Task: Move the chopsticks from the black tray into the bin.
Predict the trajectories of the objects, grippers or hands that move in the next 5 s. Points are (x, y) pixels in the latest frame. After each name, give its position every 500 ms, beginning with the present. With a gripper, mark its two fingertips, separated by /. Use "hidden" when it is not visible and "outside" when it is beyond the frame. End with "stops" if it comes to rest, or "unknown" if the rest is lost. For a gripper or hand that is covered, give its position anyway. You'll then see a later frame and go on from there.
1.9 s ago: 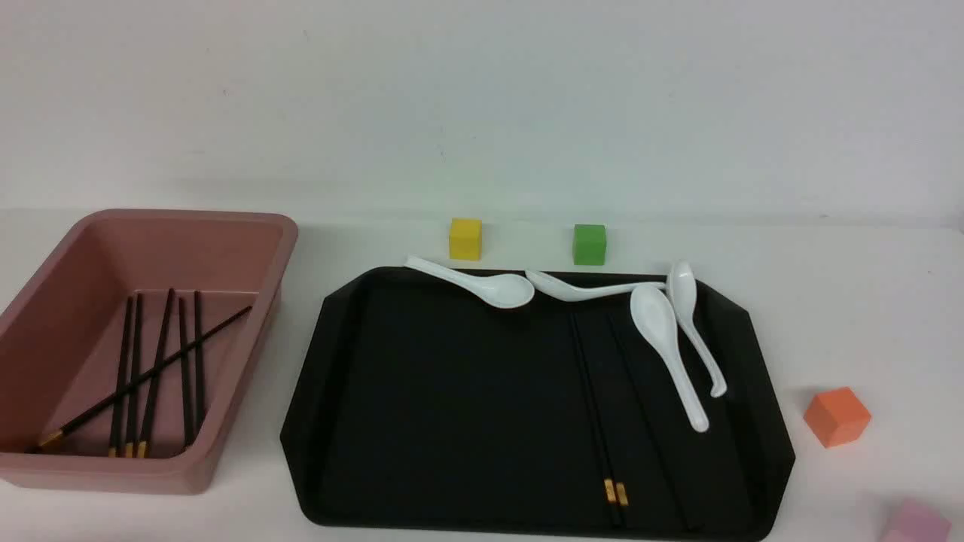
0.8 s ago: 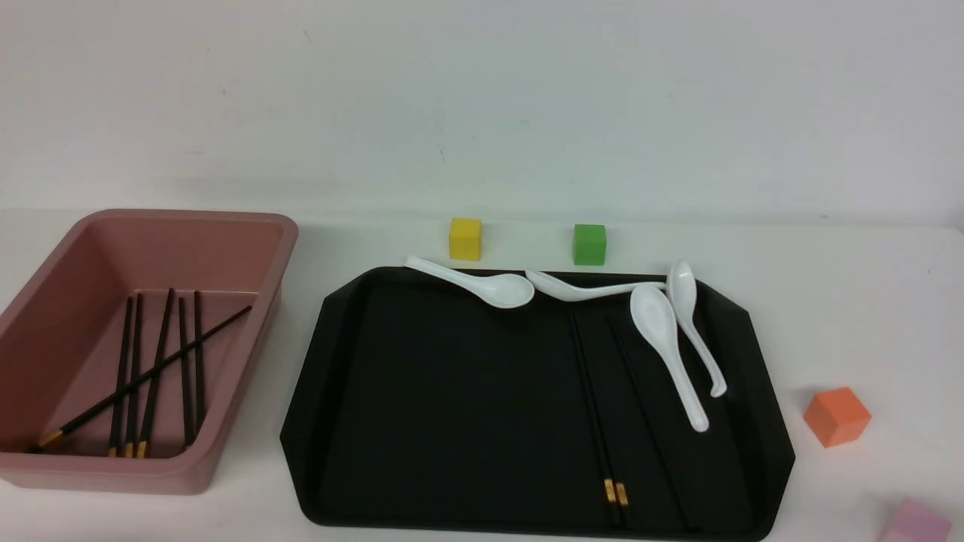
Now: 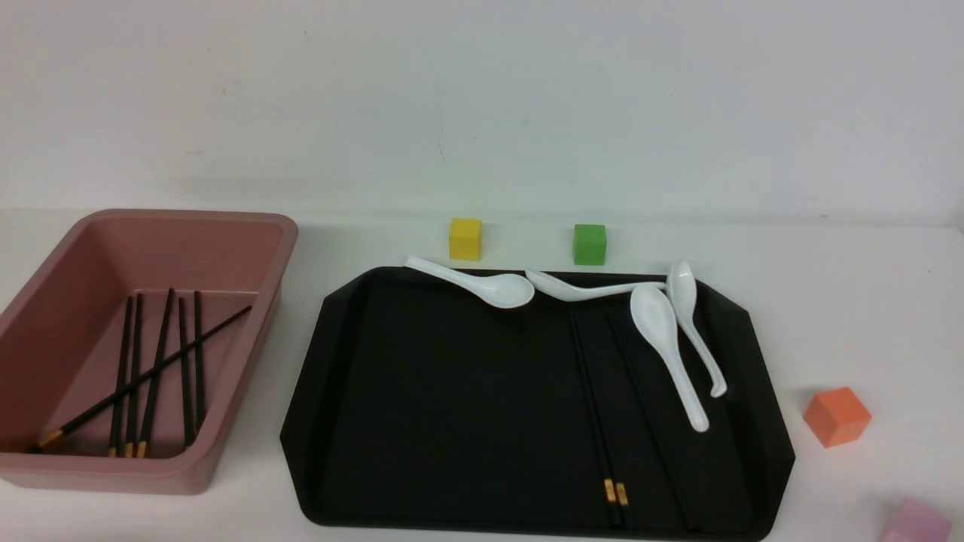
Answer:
black chopstick with gold band: (593, 420) (593, 420) (593, 420) (593, 420) (593, 420) (593, 420) (591, 421) (595, 428) (521, 388) (264, 214) (98, 297)
black chopstick with gold band: (601, 422) (601, 422) (601, 422) (601, 422) (601, 422) (601, 422) (599, 423) (603, 429) (530, 391) (271, 218) (107, 300)
robot's right gripper: outside outside outside (836, 523)/(838, 524) (695, 441)/(702, 441) (560, 410)/(600, 407) (562, 432)/(601, 429) (583, 447)/(599, 445) (545, 405)/(562, 403) (250, 234)/(267, 237) (122, 332)/(148, 325)

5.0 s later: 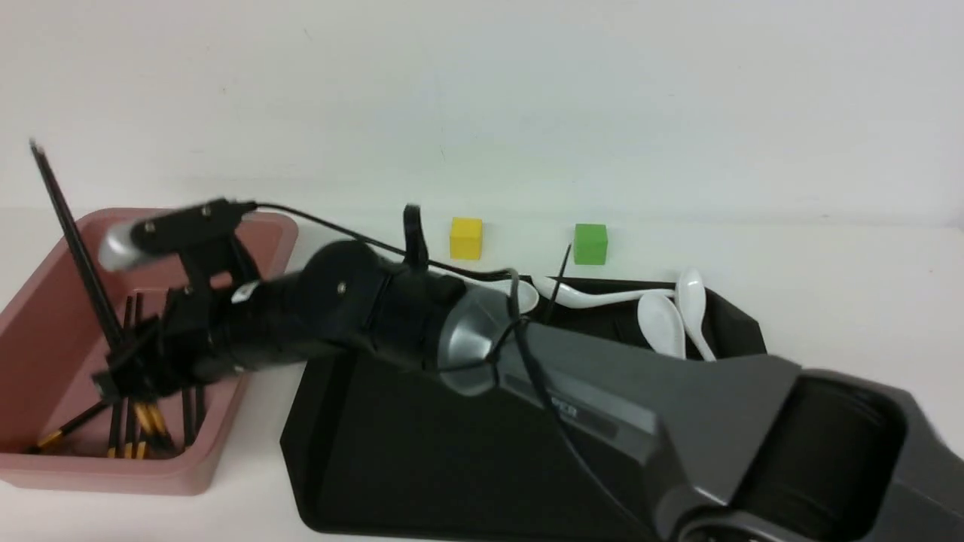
black chopstick with gold band: (98, 297) (105, 375) (96, 374) (87, 373) stops
black chopstick with gold band: (107, 300) (188, 375) stops
robot's right gripper: (122, 332)/(148, 325) (185, 324)/(203, 315) (422, 23)/(422, 23) outside outside (897, 356)/(899, 354) (896, 356)/(900, 352) (913, 362)/(920, 357) outside outside outside

